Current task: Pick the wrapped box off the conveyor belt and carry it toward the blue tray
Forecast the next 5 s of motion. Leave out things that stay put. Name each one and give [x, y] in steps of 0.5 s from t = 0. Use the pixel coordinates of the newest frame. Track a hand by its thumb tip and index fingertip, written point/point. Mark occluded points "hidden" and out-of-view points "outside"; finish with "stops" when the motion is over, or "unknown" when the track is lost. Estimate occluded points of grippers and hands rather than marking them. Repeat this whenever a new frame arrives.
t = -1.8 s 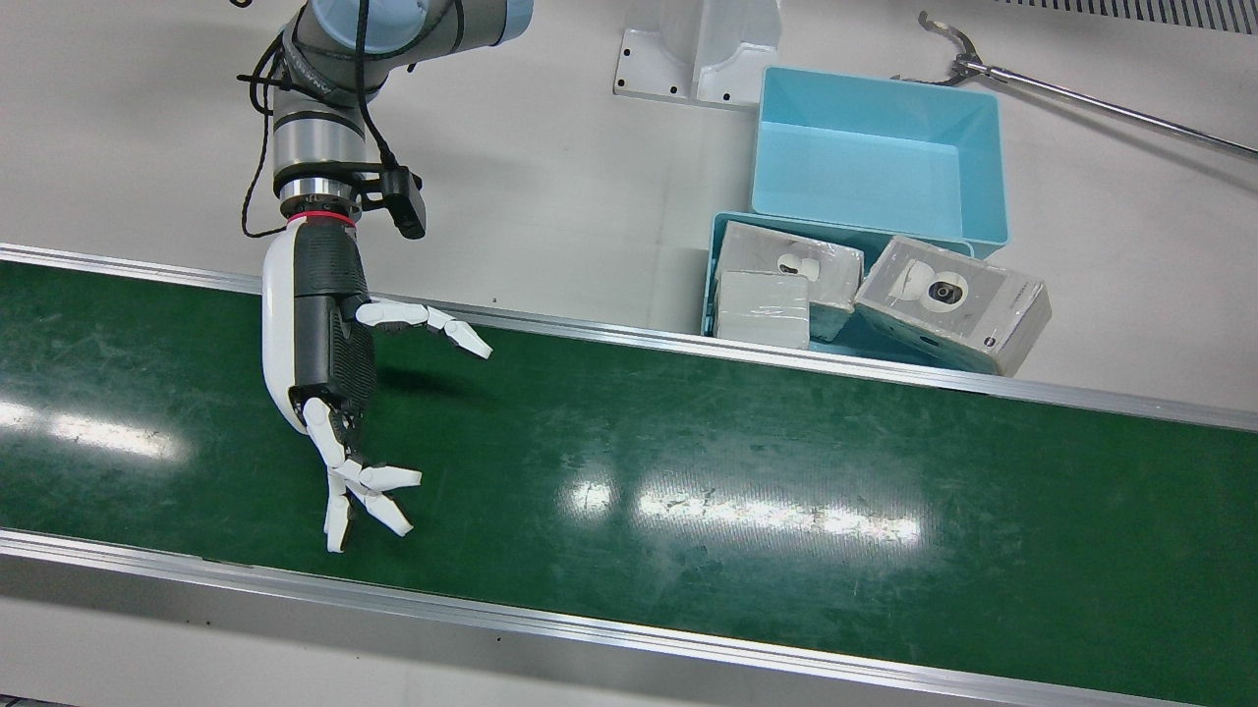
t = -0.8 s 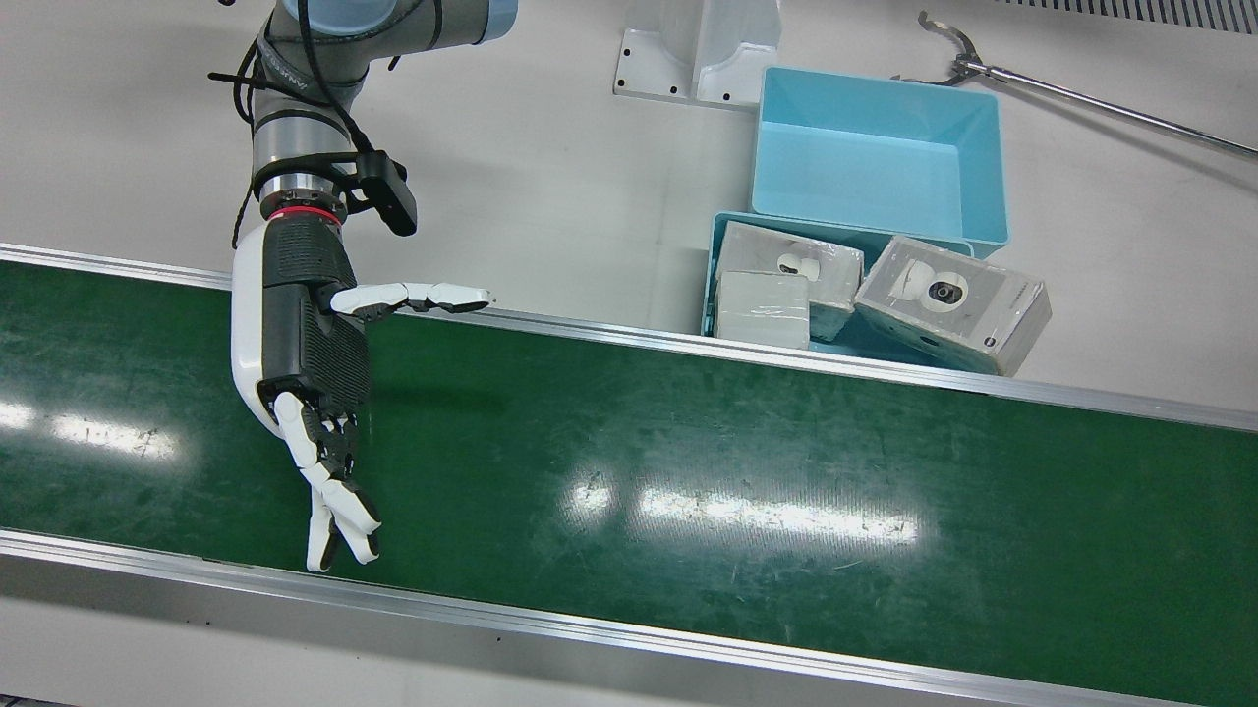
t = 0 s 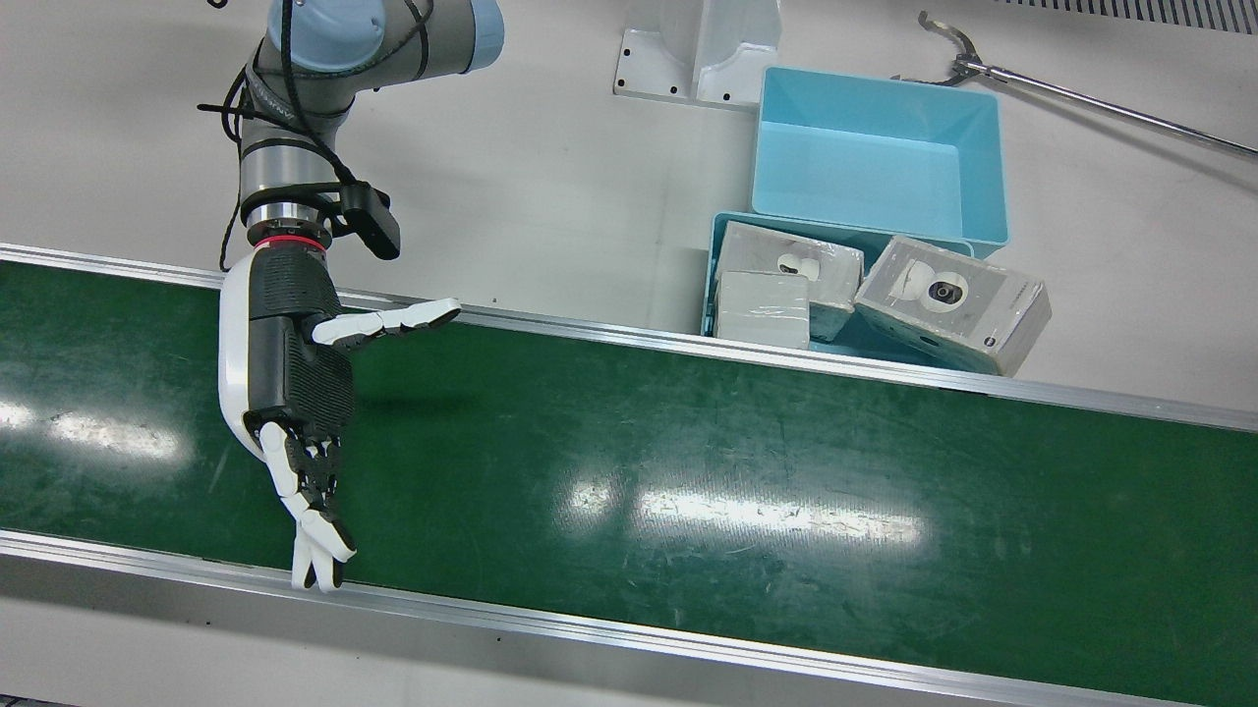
white plastic-wrapped box: hidden hidden hidden hidden [1220, 582] [1187, 573] [1153, 565] [1084, 555] [1014, 545] [950, 536] [889, 526]
white printed carton: [951, 304] [951, 304] [951, 304] [951, 304] [951, 304] [951, 304] [951, 305] [946, 309] [941, 313] [914, 312] [876, 310]
white carton with camera picture: [763, 314] [763, 314] [763, 314] [763, 314] [763, 314] [763, 314] [762, 314] [753, 312] [744, 309] stops
metal reacher tool with claw: [1077, 92] [1077, 92] [1077, 92] [1077, 92] [1077, 92] [1077, 92] [1078, 96] [1090, 186] [1102, 276] [1100, 305] [1089, 303]
five-fingered robot hand: [460, 306]/[354, 554] [470, 310]/[376, 550] [482, 316]/[395, 549] [497, 326]/[410, 551] [503, 328]/[417, 554] [498, 318]/[413, 559] [493, 308]/[409, 564] stops

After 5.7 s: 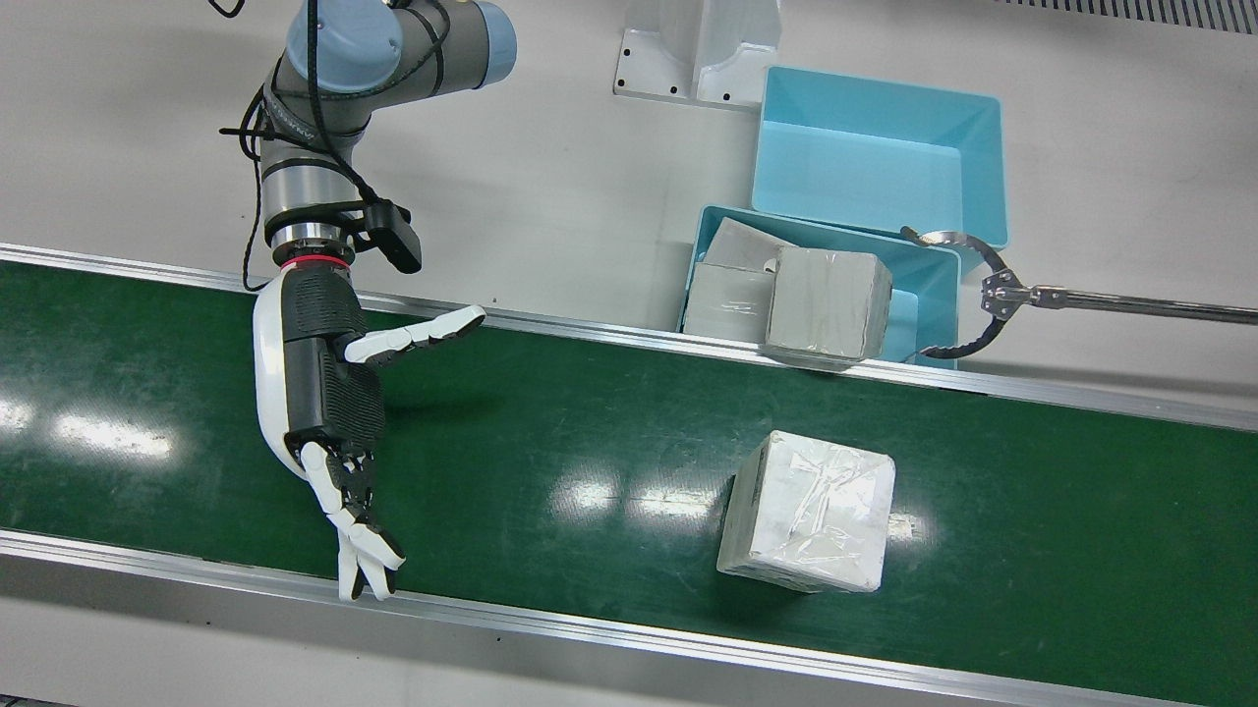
white plastic-wrapped box: [808, 513] [738, 502] [668, 491] [595, 481] [519, 471] [454, 461] [403, 451] [408, 434] [487, 397] [642, 336] [797, 275]
white printed carton: [825, 306] [827, 243] [829, 180] [830, 143] stops
white carton with camera picture: [731, 308] [731, 308] [731, 308] [770, 261] [862, 148] [918, 115] [926, 185] [905, 181] [890, 171] hidden hidden
metal reacher tool with claw: [1075, 300] [1062, 310] [1049, 319] [1055, 274] [1088, 154] [1093, 121] [1061, 202] [1087, 194] [1105, 176] [1100, 165] [1095, 155]
five-fingered robot hand: [484, 312]/[403, 564] [477, 321]/[393, 567] [470, 329]/[383, 571] [465, 337]/[377, 574] [464, 344]/[376, 576] [466, 350]/[380, 574] [471, 356]/[391, 567] [483, 335]/[424, 532] [553, 293]/[507, 484] [693, 235]/[646, 424] [833, 176]/[784, 365]

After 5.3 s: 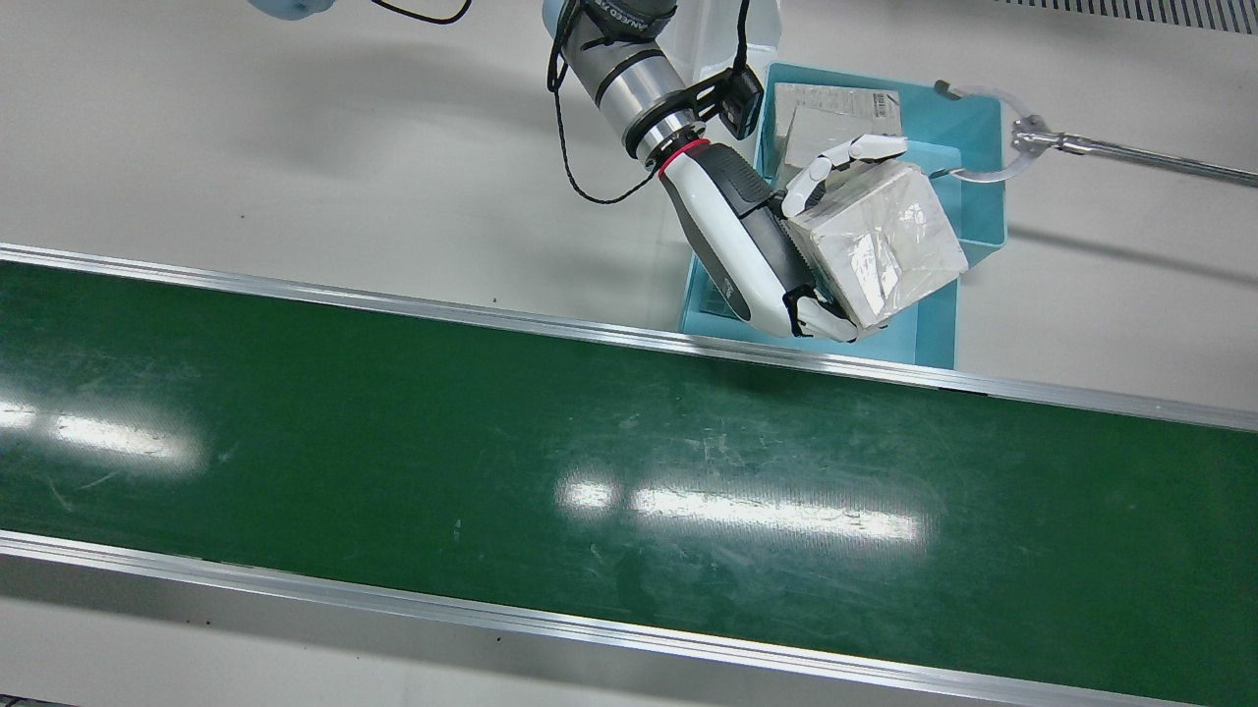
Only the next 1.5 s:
white plastic-wrapped box: [879, 243] [933, 220] [929, 233] [879, 271]
metal reacher tool with claw: [1093, 149] [1095, 107] [1101, 78] [1107, 71]
five-fingered robot hand: [906, 145]/[857, 334] [946, 142]/[952, 310] [980, 114]/[1033, 291] [995, 79]/[1067, 283]

